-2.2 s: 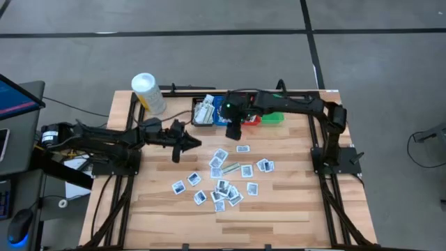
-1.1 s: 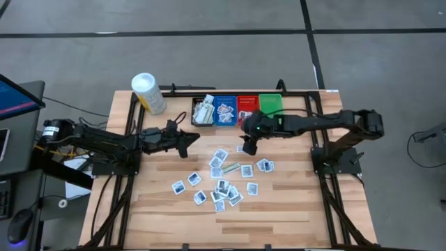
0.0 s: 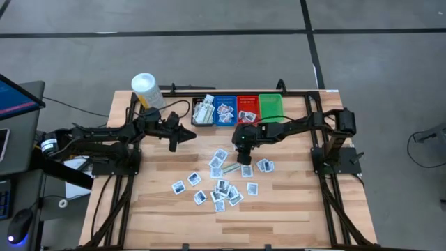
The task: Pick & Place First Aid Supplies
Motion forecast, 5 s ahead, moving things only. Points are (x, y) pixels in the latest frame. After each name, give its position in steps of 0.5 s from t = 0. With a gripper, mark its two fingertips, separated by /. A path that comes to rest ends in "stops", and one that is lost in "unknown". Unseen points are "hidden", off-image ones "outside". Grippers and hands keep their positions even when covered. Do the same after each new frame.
robot's right gripper: (235, 150)/(236, 146) (237, 153)/(237, 148) (237, 153)/(238, 151) (235, 150)/(235, 150) (225, 132)/(225, 132) (220, 101)/(220, 101) (223, 94)/(223, 94) (221, 97)/(224, 94) (225, 126)/(225, 122) (232, 152)/(231, 148) (231, 162)/(230, 158)

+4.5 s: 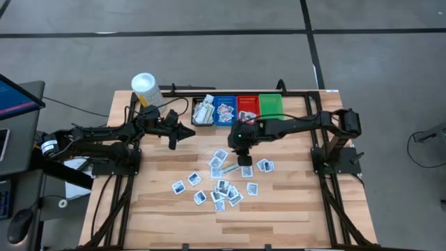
long wrapped bandage: (231, 168) (231, 168) (230, 165) (228, 158) (227, 151) (218, 133) (213, 122) (214, 116) stops
robot's left gripper: (195, 133)/(195, 134) (195, 133)/(195, 134) (195, 134)/(195, 135) (195, 135)/(195, 136) (195, 135)/(195, 136) (197, 127)/(196, 128) (196, 120)/(196, 123) (199, 115)/(199, 116) (206, 117)/(207, 119) stops
robot's right gripper: (232, 152)/(231, 148) (231, 162)/(230, 158) (234, 174)/(233, 170) (234, 173)/(234, 170) (234, 169)/(234, 169) (220, 138)/(220, 138) (214, 126)/(214, 126) (215, 120)/(215, 120) stops

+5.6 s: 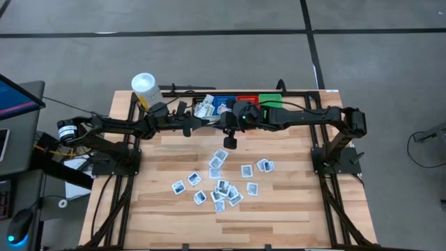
long wrapped bandage: (211, 119) (211, 111) (201, 101) (200, 108) (202, 114) (203, 119) stops
robot's left gripper: (209, 122)/(209, 122) (208, 116)/(208, 116) (198, 104)/(198, 104) (198, 109)/(198, 109) (200, 108)/(201, 109) (200, 108)/(202, 110) (200, 102)/(202, 107) (194, 111)/(196, 116) (198, 122)/(199, 127) (200, 133)/(201, 138) (194, 168)/(194, 173)
robot's right gripper: (213, 127)/(213, 125) (212, 130)/(214, 122) (216, 130)/(218, 124) (217, 129)/(219, 124) (217, 129)/(219, 124) (217, 128)/(219, 124) (215, 130)/(216, 125) (233, 135)/(235, 130) (254, 141)/(256, 137) (254, 157)/(256, 153) (242, 166)/(243, 162)

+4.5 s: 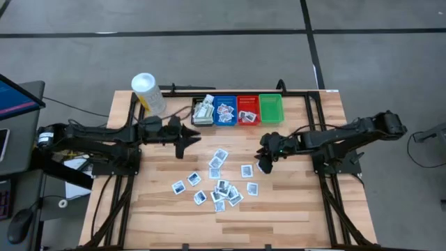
robot's left gripper: (200, 133)/(201, 138) (194, 168)/(194, 173) (193, 170)/(193, 175) (195, 161)/(196, 167) (199, 157)/(200, 162) (201, 158)/(202, 163) (195, 163)/(195, 169) (177, 181)/(176, 187) (173, 180)/(173, 186) (177, 180)/(175, 188) (180, 182)/(177, 190)
robot's right gripper: (254, 157)/(256, 153) (242, 166)/(243, 162) (232, 172)/(234, 168) (248, 170)/(249, 167) (251, 173)/(252, 170) (245, 175)/(246, 171) (241, 174)/(242, 170) (241, 172)/(242, 168) (240, 168)/(241, 165) stops

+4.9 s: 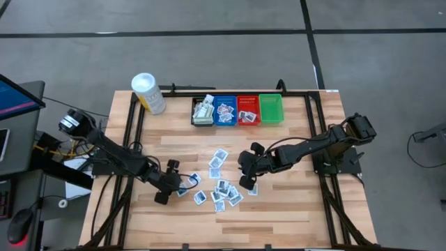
square blue and white packet: (180, 190) (181, 191) (181, 187) (189, 164) (200, 143) (205, 136) (205, 135) (204, 135) (213, 137) stops
robot's left gripper: (179, 181)/(176, 189) (178, 187)/(177, 190) (179, 188)/(179, 188) (188, 164)/(188, 165) (201, 140)/(201, 140) (204, 136)/(204, 136) (204, 136)/(204, 136) (204, 135)/(204, 135) (212, 138)/(212, 138) stops
robot's right gripper: (238, 169)/(240, 165) (238, 169)/(239, 165) (237, 169)/(239, 166) (232, 165)/(233, 162) (213, 133)/(214, 130) (215, 133)/(216, 131) (216, 135)/(218, 134) (214, 136)/(218, 132) (213, 137)/(218, 132) (212, 139)/(217, 135) (214, 136)/(215, 135)

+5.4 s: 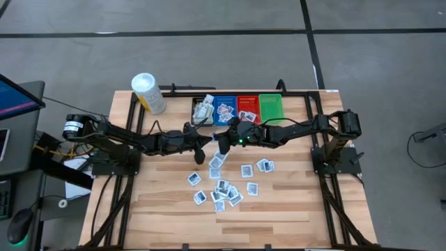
square blue and white packet: (213, 137) (213, 137) (215, 138) (234, 131) (256, 115) (266, 104) (264, 100) (269, 97) (270, 96) (270, 97) (270, 100)
robot's left gripper: (212, 139)/(212, 139) (212, 138)/(213, 140) (209, 138)/(212, 144) (204, 137)/(207, 143) (196, 116)/(200, 122) (181, 90)/(186, 94) (176, 86)/(182, 90) stops
robot's right gripper: (213, 136)/(213, 136) (213, 136)/(213, 136) (216, 137)/(216, 137) (232, 129)/(232, 129) (264, 118)/(264, 118) (266, 101)/(266, 101) (263, 98)/(263, 98) (268, 94)/(268, 94) stops

